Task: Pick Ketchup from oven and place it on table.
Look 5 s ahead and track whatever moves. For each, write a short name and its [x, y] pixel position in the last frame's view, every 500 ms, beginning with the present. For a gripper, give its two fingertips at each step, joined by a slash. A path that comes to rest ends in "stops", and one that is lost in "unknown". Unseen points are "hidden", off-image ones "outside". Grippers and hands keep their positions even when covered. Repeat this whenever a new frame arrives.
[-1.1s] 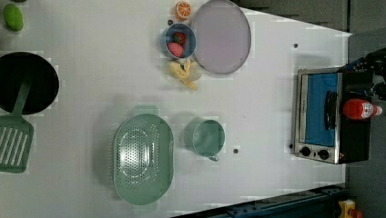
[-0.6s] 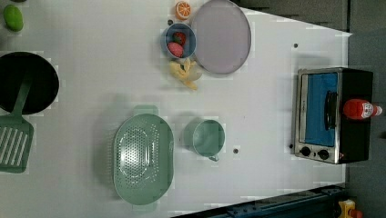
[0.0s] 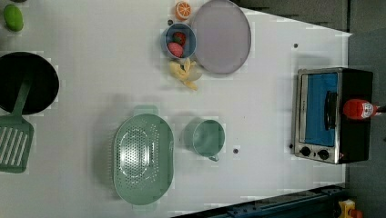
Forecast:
red ketchup bottle: [361, 109] [361, 109] [361, 109] [366, 110] [378, 111] hidden hidden hidden [279, 105] [273, 112] [267, 118]
black robot gripper: [384, 88]/[376, 110] outside [367, 95]/[369, 122] [367, 98]/[368, 121] outside outside outside outside [275, 103]/[296, 120] [306, 88]/[324, 110] [337, 73]/[352, 101]

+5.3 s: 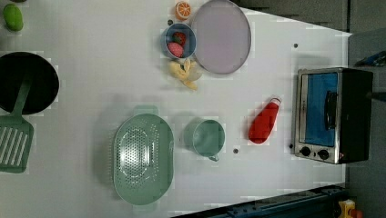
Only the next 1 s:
black robot gripper: [354, 65]/[367, 95] [351, 69]/[360, 101] [352, 77]/[364, 107]

